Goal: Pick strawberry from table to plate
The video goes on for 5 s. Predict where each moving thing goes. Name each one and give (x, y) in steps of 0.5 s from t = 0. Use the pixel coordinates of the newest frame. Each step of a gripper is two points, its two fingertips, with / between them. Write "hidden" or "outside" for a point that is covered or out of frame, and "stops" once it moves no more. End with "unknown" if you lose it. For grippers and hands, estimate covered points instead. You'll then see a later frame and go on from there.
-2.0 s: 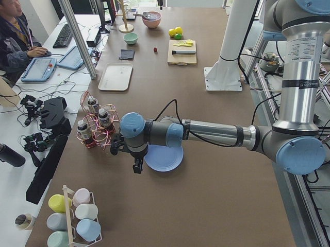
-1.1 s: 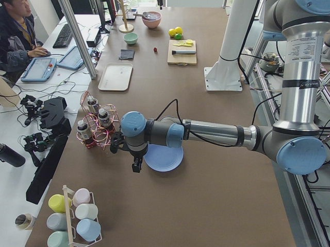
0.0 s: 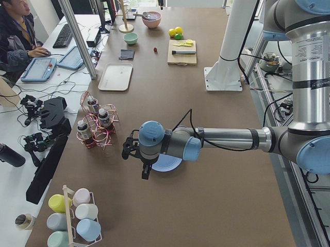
blue plate: (163, 153) (163, 153) (163, 153) (163, 153) (163, 153) (163, 153) (163, 153) (163, 153) (163, 153) (161, 148) (159, 141)
robot's left gripper: (146, 175)/(151, 157) (144, 179)/(149, 162) (145, 178)/(149, 161) (149, 173)/(152, 156) (151, 178)/(153, 162) (153, 177)/(155, 162) (155, 175)/(158, 163) (157, 175)/(159, 164) (158, 176)/(159, 166) (159, 169)/(159, 168) (156, 156)/(156, 156)

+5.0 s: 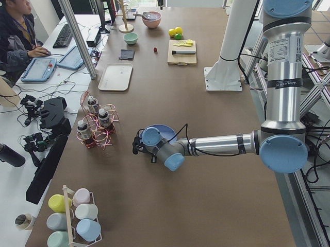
blue plate: (158, 140) (158, 113) (159, 90) (164, 80) (167, 73) (168, 74) stops
red strawberry: (155, 50) (155, 50) (155, 50) (155, 50) (155, 50) (154, 50) (154, 50) (156, 55) (160, 63) (165, 69) (171, 75)
robot's left gripper: (155, 154)/(155, 153) (154, 123)/(153, 123) (160, 100)/(160, 99) (169, 86)/(169, 86) (171, 83)/(171, 82) (173, 83)/(172, 82) (173, 86)/(171, 79) (169, 92)/(166, 82) (162, 105)/(161, 94) (153, 114)/(153, 102) (152, 116)/(152, 104)
robot's right gripper: (162, 12)/(160, 8) (158, 18)/(157, 14) (157, 29)/(156, 25) (158, 43)/(157, 39) (157, 51)/(156, 46) (156, 52)/(155, 49) (155, 52)/(155, 51) (155, 56)/(155, 55) (161, 66)/(161, 65) (170, 75)/(170, 73) (171, 77)/(171, 74)

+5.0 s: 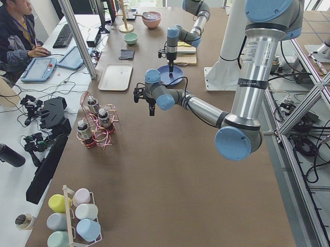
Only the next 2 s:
robot's left gripper: (152, 116)/(152, 104) (146, 125)/(148, 113) (136, 146)/(141, 131) (136, 165)/(141, 148) (136, 171)/(141, 153)
robot's right gripper: (171, 76)/(171, 73) (162, 57)/(162, 53) (157, 33)/(155, 29) (160, 13)/(157, 9) (162, 10)/(159, 7)

